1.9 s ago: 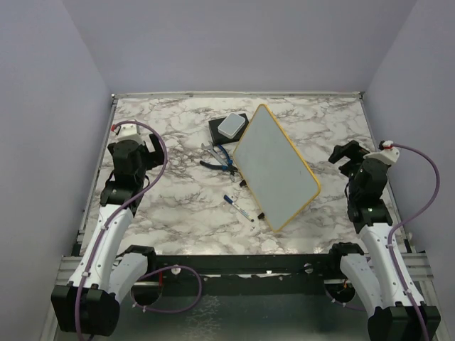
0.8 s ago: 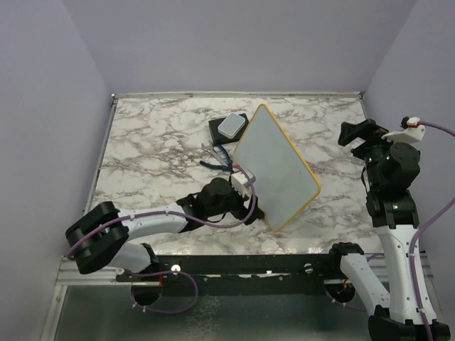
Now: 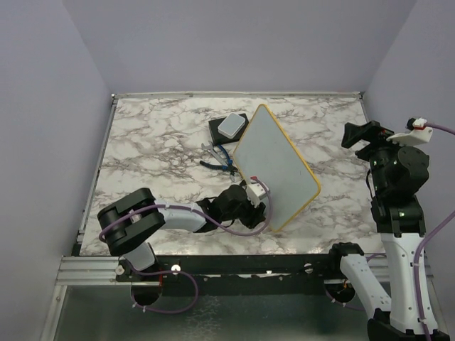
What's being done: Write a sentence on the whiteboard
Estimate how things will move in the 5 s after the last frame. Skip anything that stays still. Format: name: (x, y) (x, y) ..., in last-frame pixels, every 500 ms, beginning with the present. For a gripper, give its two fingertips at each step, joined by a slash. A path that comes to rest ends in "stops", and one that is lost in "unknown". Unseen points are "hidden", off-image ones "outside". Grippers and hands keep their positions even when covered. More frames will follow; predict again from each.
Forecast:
yellow-framed whiteboard: (276, 167) (276, 167) (278, 160) (280, 152) (280, 145) stops
blue-handled pliers: (222, 163) (222, 163) (218, 165) (217, 168) (217, 172) stops
robot's left gripper: (259, 210)/(265, 218) (259, 215)/(263, 220) (271, 212)/(273, 214) (285, 197)/(288, 199) (296, 184)/(299, 185) (295, 182)/(303, 185) (284, 188)/(299, 198) (216, 158)/(236, 164) (191, 161)/(210, 168) stops
robot's right gripper: (348, 123)/(374, 133) (350, 123)/(376, 133) (350, 123)/(376, 133) (351, 124)/(377, 134) (351, 124)/(377, 134) (351, 124)/(377, 134) (336, 130)/(360, 135) (280, 163)/(294, 159) (249, 211)/(259, 206) (244, 219)/(252, 213) (245, 216)/(248, 214)

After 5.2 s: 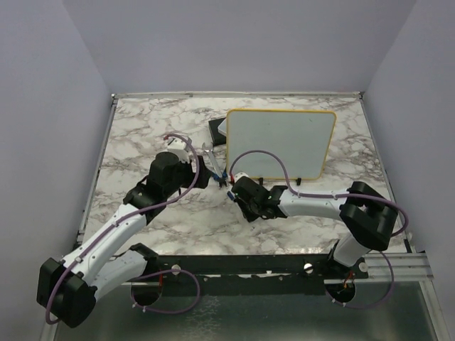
white marker pen: (240, 205) (238, 196) (232, 190) (232, 190) (231, 188) (231, 184) (231, 177) (230, 172) stops
blue marker cap: (231, 195) (230, 187) (225, 180) (224, 180) (224, 178) (222, 174) (218, 168) (214, 164) stops
robot's left gripper: (191, 169)/(210, 172) (209, 181)/(220, 174) (221, 174)/(226, 169) (218, 176)/(226, 170) (220, 176)/(223, 173) (222, 169)/(223, 168) (216, 158)/(216, 158) (214, 156)/(214, 155) stops
robot's right gripper: (246, 215)/(246, 214) (245, 204)/(245, 204) (239, 204)/(240, 204) (237, 200)/(237, 200) (236, 201)/(236, 200) (232, 196)/(245, 187) (228, 184)/(239, 174) (223, 181)/(231, 174) (221, 178)/(227, 173) stops

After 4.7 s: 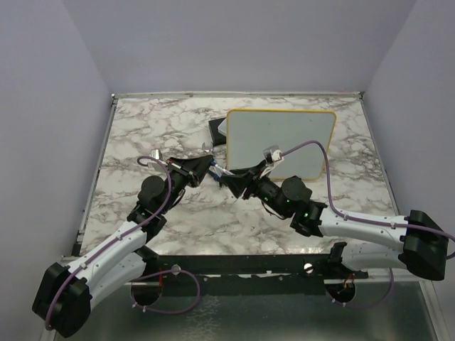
white marker pen: (228, 173) (228, 173) (228, 173) (230, 177) (232, 180) (239, 181) (248, 180) (251, 179) (252, 178) (255, 169) (257, 160)
blue marker cap: (213, 164) (213, 164) (213, 164) (212, 165) (206, 161) (200, 165) (196, 176) hidden (213, 206) stops
robot's left gripper: (212, 156)/(212, 156) (212, 157)/(212, 157) (212, 157)/(212, 157) (215, 160)/(215, 159) (217, 162)/(217, 162) (198, 156)/(198, 155) (196, 185)/(197, 184) (203, 206)/(205, 205) (196, 201)/(211, 197) (189, 157)/(208, 155) (204, 117)/(220, 120)
robot's right gripper: (222, 176)/(228, 171) (223, 174)/(226, 173) (225, 174)/(226, 173) (230, 177)/(230, 177) (232, 180)/(233, 180) (237, 186)/(238, 185) (254, 181)/(255, 181) (251, 181)/(252, 181) (253, 180)/(254, 179) (256, 174)/(257, 174) (262, 160)/(263, 160)

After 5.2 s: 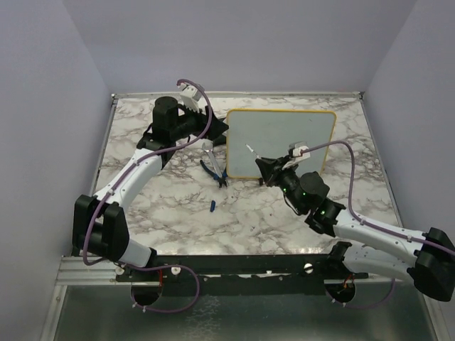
white marker pen: (257, 156) (256, 150) (256, 143) (255, 138) (254, 138) stops
robot's left gripper: (215, 120)/(227, 125) (224, 127)/(231, 130) (228, 131)/(232, 132) (230, 132)/(232, 133) (231, 133)/(232, 134) (230, 134)/(231, 134) (224, 130)/(230, 133) (225, 130)/(231, 132) (228, 132)/(230, 132) stops
robot's right gripper: (259, 158)/(260, 158) (254, 147)/(256, 147) (257, 144)/(258, 143) (256, 140)/(257, 140) (255, 140)/(256, 139) stops

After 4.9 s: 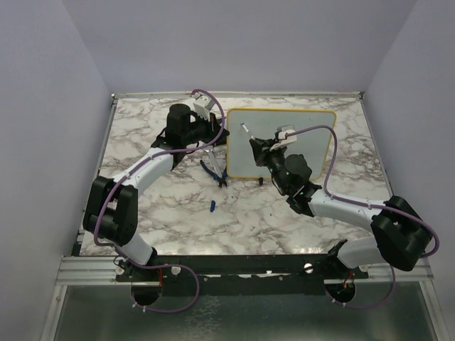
white marker pen: (252, 136) (248, 138) (246, 142) (250, 146) (255, 149) (258, 146) stops
robot's right gripper: (253, 138)/(254, 138) (248, 139)/(249, 139) (247, 143)/(248, 143) (251, 147)/(252, 147) (255, 150)/(256, 150) (258, 148)/(259, 147) stops

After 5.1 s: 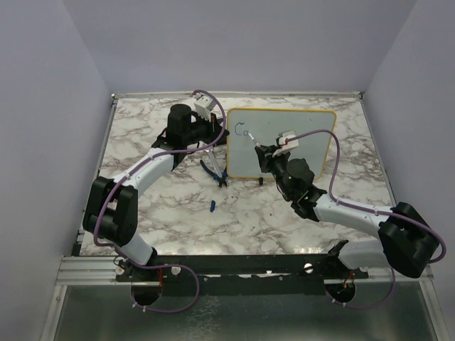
white marker pen: (257, 145) (259, 144) (260, 143) (259, 144) (260, 146) (261, 147) (263, 145) stops
robot's right gripper: (259, 145)/(260, 145) (258, 145)/(260, 145) (261, 144)/(262, 144) (260, 145)/(261, 145) (261, 147)/(262, 147) (263, 149)/(264, 149) (264, 145)/(266, 145) stops

